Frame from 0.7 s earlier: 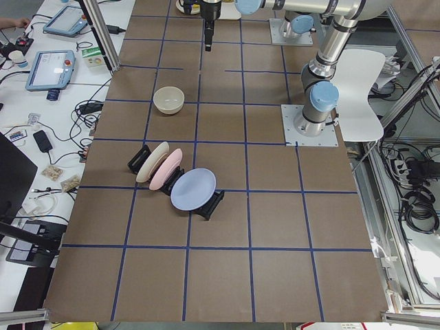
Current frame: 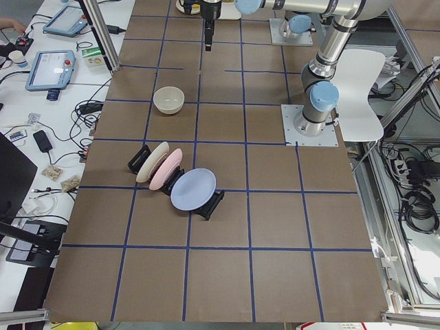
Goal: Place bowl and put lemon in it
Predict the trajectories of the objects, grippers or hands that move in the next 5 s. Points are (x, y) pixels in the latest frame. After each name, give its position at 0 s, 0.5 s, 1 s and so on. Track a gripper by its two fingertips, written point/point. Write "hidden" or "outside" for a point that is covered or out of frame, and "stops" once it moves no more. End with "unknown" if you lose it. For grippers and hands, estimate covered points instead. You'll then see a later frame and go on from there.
cream bowl: (168, 100) (168, 100) (168, 100) (168, 100) (168, 100) (174, 88) (180, 73) (187, 61) (193, 61) stops
right gripper: (208, 51)/(208, 47) (195, 71)/(194, 67) (182, 91)/(180, 87) (169, 112)/(166, 106) (165, 117)/(164, 112) (173, 103)/(172, 99) (182, 86)/(181, 83) (190, 72)/(189, 69) (195, 72)/(195, 69) (199, 65)/(198, 62) (202, 56)/(201, 52)
left gripper: (188, 14)/(188, 7) (190, 11)/(190, 5) (192, 8)/(192, 3) (194, 6)/(195, 1) (194, 6)/(195, 1) outside outside outside outside outside outside

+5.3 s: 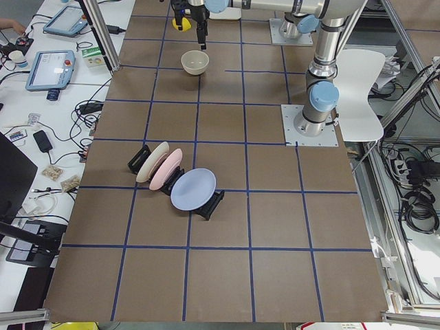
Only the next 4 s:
yellow lemon: (181, 24) (188, 42) (194, 58) (195, 63) stops
left gripper: (180, 29)/(181, 22) (187, 46)/(187, 39) (193, 63)/(193, 55) (195, 67)/(195, 59) (190, 47)/(191, 40) (186, 27)/(187, 20) (183, 11)/(183, 5) stops

